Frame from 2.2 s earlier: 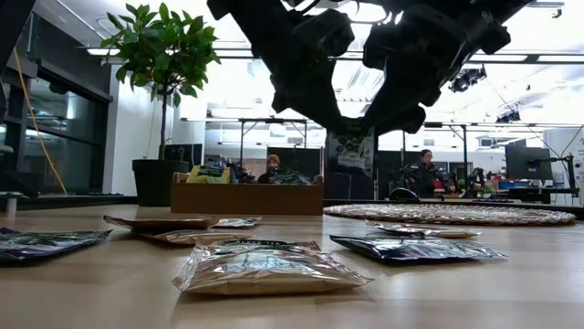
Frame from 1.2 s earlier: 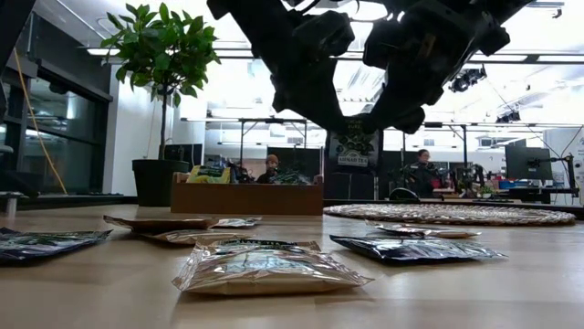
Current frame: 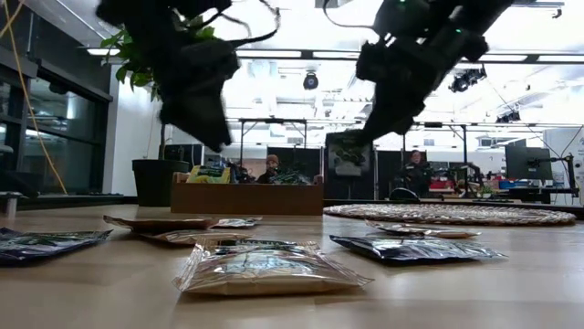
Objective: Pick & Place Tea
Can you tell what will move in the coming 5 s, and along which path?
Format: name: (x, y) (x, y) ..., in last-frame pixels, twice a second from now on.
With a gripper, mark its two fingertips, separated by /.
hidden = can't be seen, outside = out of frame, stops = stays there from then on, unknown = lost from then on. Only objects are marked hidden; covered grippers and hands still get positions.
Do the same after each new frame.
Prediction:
dark green tea packet: (349, 154) (305, 151) (301, 167) (298, 176) (296, 175) (293, 173) (292, 173) (292, 176) (292, 183) stops
robot's left gripper: (218, 132)/(228, 123) (195, 137)/(205, 124) (177, 138)/(186, 125) (177, 137)/(185, 124) (177, 137)/(185, 124) (177, 137)/(185, 124) (177, 137)/(184, 124) (177, 137)/(184, 124) (177, 137)/(183, 124) (177, 137)/(183, 124) (172, 140)/(179, 127)
robot's right gripper: (354, 141)/(354, 141) (310, 138)/(310, 138) (295, 151)/(295, 151) (306, 167)/(306, 167) (302, 164)/(302, 164) (298, 162)/(298, 162) (301, 164)/(301, 164) (298, 162)/(299, 162) (300, 164)/(303, 163) (289, 155)/(292, 156) (293, 147)/(297, 149)

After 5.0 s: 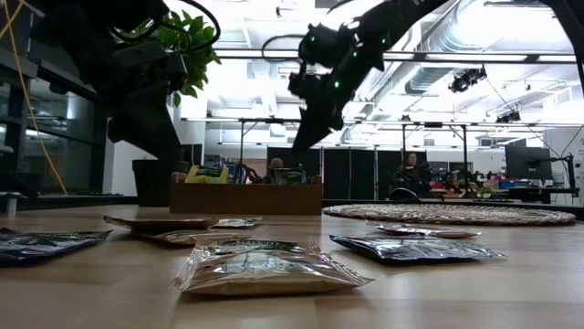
robot's left gripper: (172, 140)/(179, 127) (173, 140)/(179, 127) (173, 140)/(179, 127) (173, 140)/(179, 127) (172, 140)/(179, 127) (171, 140)/(177, 127) (141, 131)/(146, 110) (20, 146)/(23, 111) (17, 162)/(3, 128) (47, 199)/(16, 186) (42, 198)/(9, 182)
robot's right gripper: (293, 147)/(297, 149) (283, 134)/(283, 139) (280, 155)/(281, 156) (273, 173)/(273, 173) (278, 174)/(278, 174) (263, 151)/(263, 151) (243, 137)/(243, 137) (364, 202)/(364, 202) (467, 201)/(467, 201) (522, 169)/(522, 169) (529, 176)/(529, 176)

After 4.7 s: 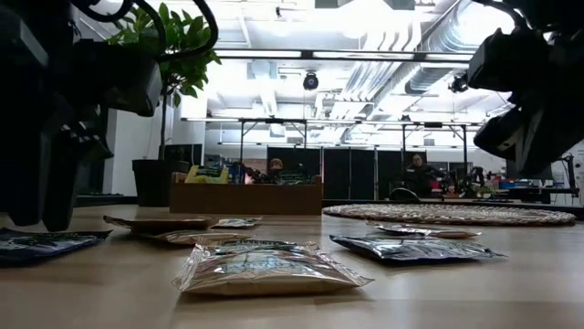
dark purple tea packet: (38, 245) (38, 246) (38, 246) (40, 247) (52, 248) (58, 245) (64, 227) (91, 197) (197, 151) (303, 105) (326, 97)
gold foil tea packet: (161, 224) (161, 224) (161, 224) (161, 224) (162, 224) (166, 224) (174, 224) (182, 223) stops
robot's left gripper: (52, 198)/(22, 184) (47, 192)/(13, 172) (54, 222)/(25, 213) (68, 240)/(37, 244) (38, 268)/(3, 277) (16, 275)/(8, 277) (19, 238)/(19, 238) (110, 146)/(110, 146) (227, 90)/(227, 90) (303, 71)/(303, 71) (314, 71)/(314, 71)
robot's right gripper: (530, 175)/(530, 175) (528, 177)/(528, 177) (525, 175)/(525, 175) (525, 176)/(525, 176) (522, 175)/(522, 175) (522, 175)/(522, 175) (515, 171)/(515, 171) (473, 122)/(473, 122) (407, 79)/(405, 86) (380, 53)/(374, 82) (345, 63)/(341, 88)

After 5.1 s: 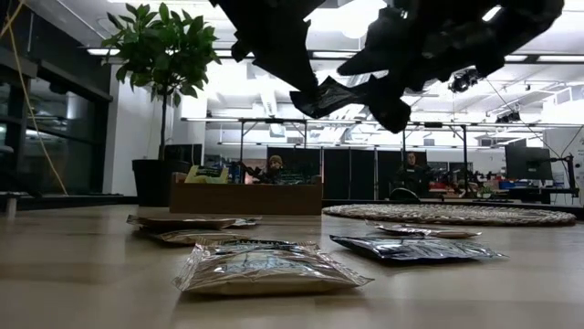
dark purple tea packet: (327, 98) (324, 103) (327, 106) (332, 116) (337, 130) (323, 135) (303, 148) (298, 164) (298, 174) (295, 174) (294, 186)
robot's left gripper: (313, 71)/(313, 71) (312, 75)/(312, 75) (313, 73)/(313, 73) (314, 74)/(314, 74) (267, 98)/(267, 98) (205, 111)/(205, 111) (202, 95)/(202, 95) (198, 87)/(198, 87) stops
robot's right gripper: (338, 70)/(335, 94) (321, 75)/(320, 94) (325, 84)/(324, 92) (326, 88)/(326, 89) (335, 117)/(335, 117) (325, 120)/(325, 120) (303, 128)/(303, 128) (301, 142)/(301, 142) (301, 158)/(301, 158) (297, 154)/(297, 154) (295, 163)/(295, 163)

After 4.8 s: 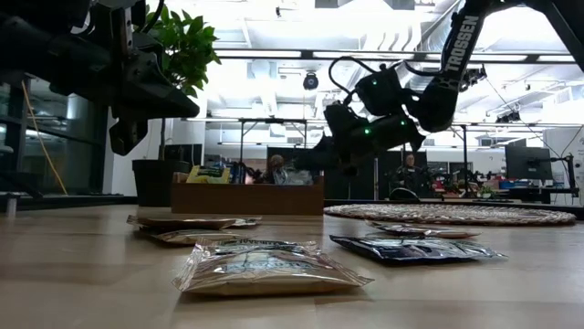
black foil tea packet: (416, 249) (416, 249) (416, 249) (416, 249) (416, 249) (416, 249) (416, 249) (416, 249) (418, 248) (426, 248) (436, 248)
robot's left gripper: (196, 88)/(196, 88) (196, 88)/(196, 88) (196, 88)/(196, 88) (208, 92)/(208, 92) (301, 101)/(301, 101) (365, 109)/(365, 109) (340, 149)/(340, 149) (355, 152)/(355, 152) (375, 185)/(375, 185) (360, 274)/(360, 274) (364, 282)/(364, 282)
robot's right gripper: (295, 162)/(295, 162) (297, 168)/(297, 169) (294, 150)/(298, 159) (332, 115)/(332, 125) (416, 126)/(404, 137) (493, 150)/(488, 180) (496, 135)/(503, 173) (492, 125)/(502, 165) (484, 124)/(495, 163) (497, 146)/(512, 187) (473, 235)/(499, 276)

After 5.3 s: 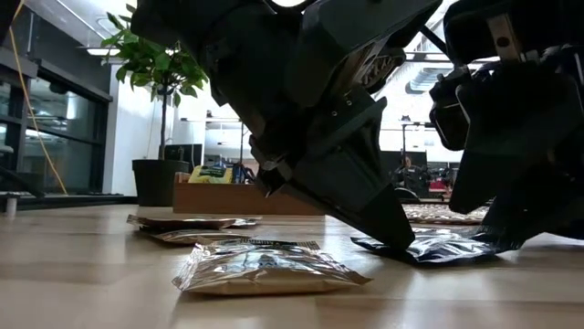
black foil tea packet: (436, 248) (444, 245) (451, 220) (432, 125) (384, 83) (326, 100) (303, 151) (298, 153) (296, 156) (297, 164) (299, 179)
robot's left gripper: (365, 282)/(365, 282) (367, 282)/(367, 282) (318, 207)/(318, 207) (299, 152)/(299, 152) (258, 121)/(258, 121) (218, 102)/(218, 102) (202, 93)/(202, 93) (203, 88)/(203, 88) (199, 92)/(199, 92) (198, 93)/(198, 93) (196, 98)/(196, 98)
robot's right gripper: (460, 229)/(481, 265) (492, 258)/(493, 259) (500, 224)/(500, 224) (464, 126)/(464, 126) (395, 82)/(395, 82) (337, 98)/(337, 98) (313, 144)/(313, 144) (308, 149)/(308, 149) (305, 151)/(305, 151) (307, 152)/(307, 152) (310, 168)/(310, 168)

